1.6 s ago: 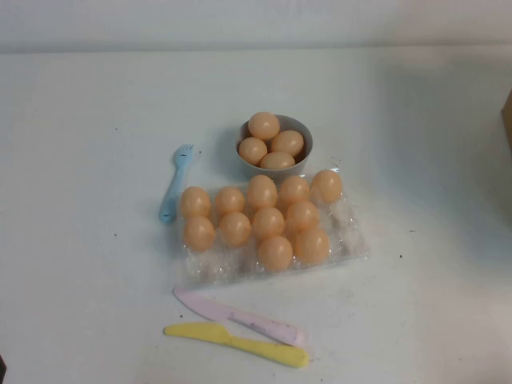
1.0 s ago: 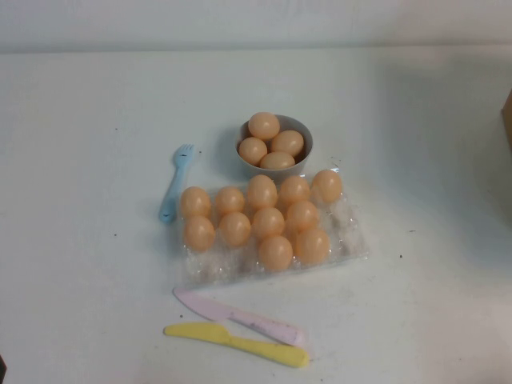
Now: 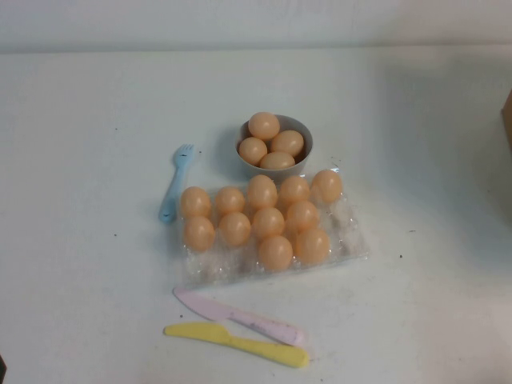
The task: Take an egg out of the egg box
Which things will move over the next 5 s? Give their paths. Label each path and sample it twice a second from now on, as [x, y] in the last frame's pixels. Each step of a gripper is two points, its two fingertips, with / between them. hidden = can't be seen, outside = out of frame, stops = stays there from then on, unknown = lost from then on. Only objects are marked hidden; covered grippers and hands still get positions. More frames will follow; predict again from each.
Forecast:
robot's right gripper: outside outside outside outside outside [455, 201]/[455, 201] [415, 208]/[415, 208] [330, 247]/[334, 236] [306, 252]/[310, 221] [302, 256]/[306, 227] [302, 255]/[306, 230]

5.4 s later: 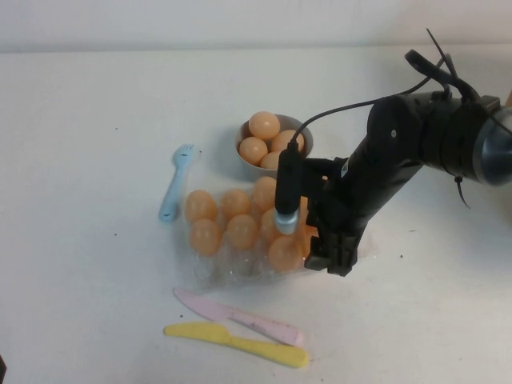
brown egg: [321, 247] [327, 247] [327, 247] [327, 247] [328, 250] [327, 247] [316, 197] [277, 101] [284, 132] [299, 139] [299, 139]
robot's right gripper: [311, 264]/[314, 228] [319, 246]/[320, 209] [323, 248]/[323, 211] [321, 258]/[321, 222] [319, 265]/[318, 232] [318, 259]/[318, 237] [313, 210]/[313, 185] [264, 109]/[274, 86] [271, 128]/[284, 109] [273, 117]/[293, 93] outside

